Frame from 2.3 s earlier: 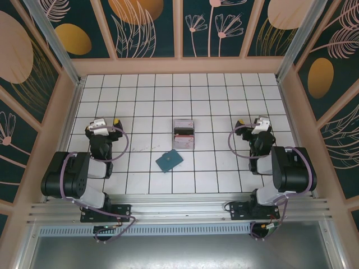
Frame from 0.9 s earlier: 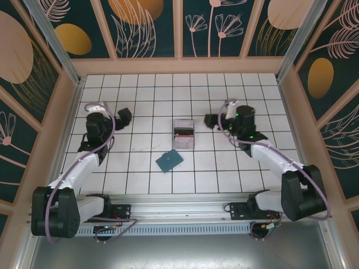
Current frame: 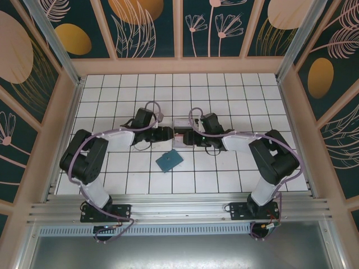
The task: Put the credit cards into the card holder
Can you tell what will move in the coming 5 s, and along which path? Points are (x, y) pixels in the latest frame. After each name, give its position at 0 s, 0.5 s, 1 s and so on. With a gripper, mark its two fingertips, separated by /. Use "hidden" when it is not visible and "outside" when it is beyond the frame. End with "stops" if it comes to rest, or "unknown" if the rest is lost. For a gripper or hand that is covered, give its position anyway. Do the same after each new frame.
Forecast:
clear tray of cards: (184, 133) (186, 126) stops
teal card holder wallet: (169, 161) (169, 161) (169, 161) (169, 161) (164, 149) (161, 141) (160, 139) (160, 139) (160, 138) (163, 137) (175, 156)
pale pink credit card: (184, 123) (186, 116) (186, 115) (186, 115) (186, 115) hidden hidden (186, 115) (186, 115) hidden hidden
robot's left gripper: (165, 137)/(173, 135) (173, 124)/(181, 123) (159, 119)/(170, 117) (136, 152)/(148, 147) (133, 146)/(144, 140) (135, 148)/(144, 142) (131, 143)/(140, 136) (131, 142)/(140, 136) (132, 141)/(141, 135) (137, 135)/(146, 130) (142, 127)/(151, 123)
robot's right gripper: (185, 140)/(195, 140) (188, 131)/(198, 133) (184, 137)/(196, 136) (167, 180)/(176, 176) (155, 167)/(164, 164) (157, 136)/(165, 135) (155, 134)/(162, 130) (156, 139)/(163, 135) (158, 136)/(160, 136) (165, 134)/(166, 134) (174, 147)/(176, 147)

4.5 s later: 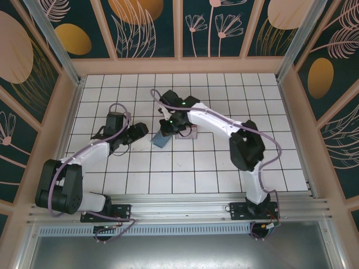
teal card holder wallet: (163, 137) (175, 156) (181, 157) (185, 154) (187, 151) (195, 154) (200, 154) (201, 152) (201, 149) (199, 150) (194, 156)
robot's left gripper: (138, 135)/(146, 129) (143, 127)/(151, 123) (145, 127)/(153, 124) (147, 135)/(154, 132) (158, 144)/(165, 143) (164, 146)/(170, 145) (174, 149)/(179, 147) (181, 152)/(186, 150) (187, 149)/(188, 149) (189, 140)/(190, 140) (182, 144)/(182, 144)
robot's right gripper: (165, 135)/(167, 134) (175, 147)/(176, 147) (186, 159)/(188, 160) (180, 139)/(182, 140) (193, 144)/(194, 146) (209, 154)/(210, 155) (210, 149)/(210, 150) (211, 151)/(211, 152) (212, 148)/(212, 150) (208, 137)/(214, 142) (188, 147)/(192, 148)

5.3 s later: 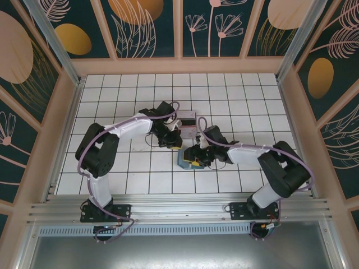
teal card holder wallet: (191, 159) (190, 157) (190, 157) (189, 156) (188, 155) (189, 155) (190, 154) (194, 151) stops
robot's left gripper: (180, 148)/(181, 147) (180, 146)/(181, 145) (178, 148)/(179, 148) (177, 147)/(178, 147) (177, 146)/(177, 146) (171, 149)/(176, 148) (166, 156)/(172, 154) (166, 156)/(171, 155) (167, 151)/(173, 149) (173, 146)/(181, 142) (187, 148)/(187, 147)
robot's right gripper: (183, 159)/(190, 162) (176, 154)/(186, 159) (177, 154)/(186, 158) (178, 154)/(187, 158) (178, 155)/(185, 157) (183, 153)/(189, 156) (184, 153)/(189, 155) (185, 151)/(191, 155) (193, 150)/(198, 153) stops

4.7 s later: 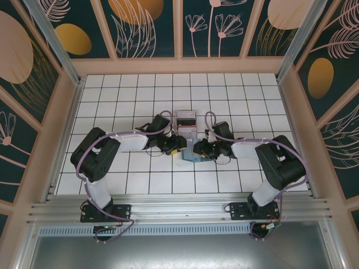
teal card holder wallet: (197, 150) (196, 150) (187, 150) (186, 154) stops
robot's left gripper: (180, 150)/(187, 147) (185, 147)/(186, 147) (177, 144)/(177, 144) (171, 151)/(178, 149) (168, 145)/(176, 143) (166, 126)/(173, 123) (171, 121)/(178, 118) (171, 121)/(178, 119) (171, 124)/(177, 122) stops
robot's right gripper: (193, 151)/(197, 153) (191, 148)/(198, 152) (197, 148)/(205, 152) (202, 127)/(212, 131) (196, 113)/(207, 114) (190, 110)/(200, 109) (185, 116)/(196, 114) (186, 115)/(194, 113) (186, 112)/(194, 111) (187, 108)/(195, 108) (188, 108)/(194, 107)

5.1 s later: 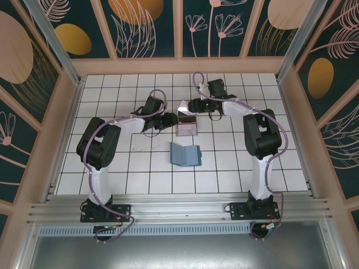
robot's left gripper: (171, 124)/(177, 122) (171, 124)/(177, 122) (171, 124)/(177, 122) (171, 124)/(177, 122) (171, 124)/(177, 122) (171, 125)/(177, 122) (173, 121)/(179, 118) (171, 110)/(177, 108) (174, 109)/(180, 109) (176, 109)/(181, 110) (177, 110)/(180, 111)
robot's right gripper: (189, 108)/(195, 107) (191, 108)/(195, 107) (193, 108)/(195, 108) (195, 109)/(197, 109) (195, 106)/(196, 106) (196, 109)/(197, 109) stops

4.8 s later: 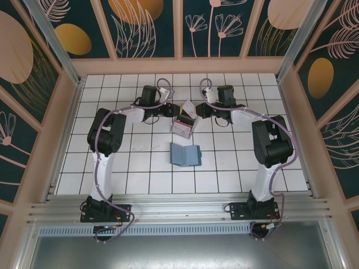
robot's left gripper: (177, 109)/(181, 110) (175, 110)/(179, 110) (175, 110)/(178, 110) (175, 110)/(178, 110) (175, 110)/(178, 110) (175, 110)/(178, 110) (174, 110)/(178, 110) (174, 109)/(178, 110) (172, 96)/(177, 96) (180, 103)/(183, 101) (183, 102)/(183, 102)

